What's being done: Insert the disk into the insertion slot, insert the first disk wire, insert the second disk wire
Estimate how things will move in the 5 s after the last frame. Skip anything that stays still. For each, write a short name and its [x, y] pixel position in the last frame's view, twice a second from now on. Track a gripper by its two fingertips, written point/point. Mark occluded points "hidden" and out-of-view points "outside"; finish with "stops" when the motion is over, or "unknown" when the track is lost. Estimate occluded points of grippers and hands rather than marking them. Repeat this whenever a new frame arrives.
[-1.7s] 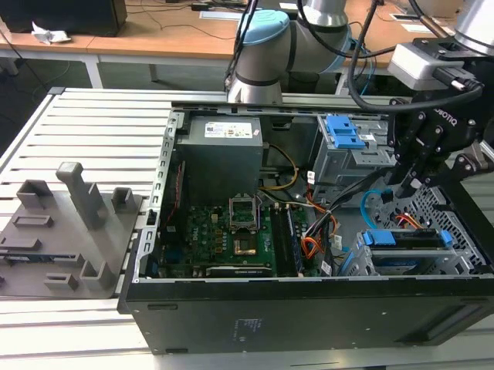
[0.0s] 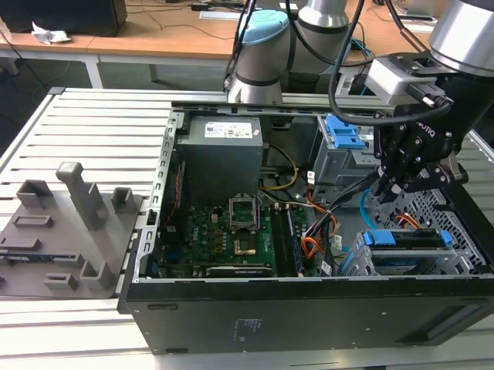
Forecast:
blue SATA data cable: [365, 206] [367, 209] [370, 212] [373, 215] [373, 215] [375, 215] [377, 214] [378, 213] [380, 212] [382, 212] [385, 211]
gripper: [382, 195]/[385, 198] [386, 202]/[389, 206] [395, 220]/[398, 224] [398, 228]/[402, 233] [398, 228]/[402, 233] [398, 228]/[401, 232] [397, 227]/[400, 232] [397, 227]/[399, 231] [397, 226]/[398, 231] [400, 224]/[402, 228] [408, 223]/[409, 227]

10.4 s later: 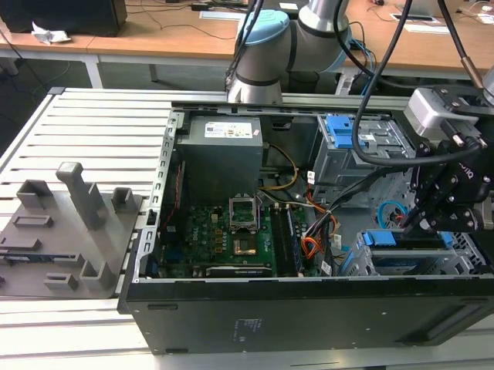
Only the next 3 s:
gripper: [412, 226]/[414, 230] [410, 228]/[412, 232] [409, 229]/[411, 234] [409, 229]/[411, 234] [415, 215]/[420, 224] [429, 202]/[429, 202] [426, 202]/[426, 202]

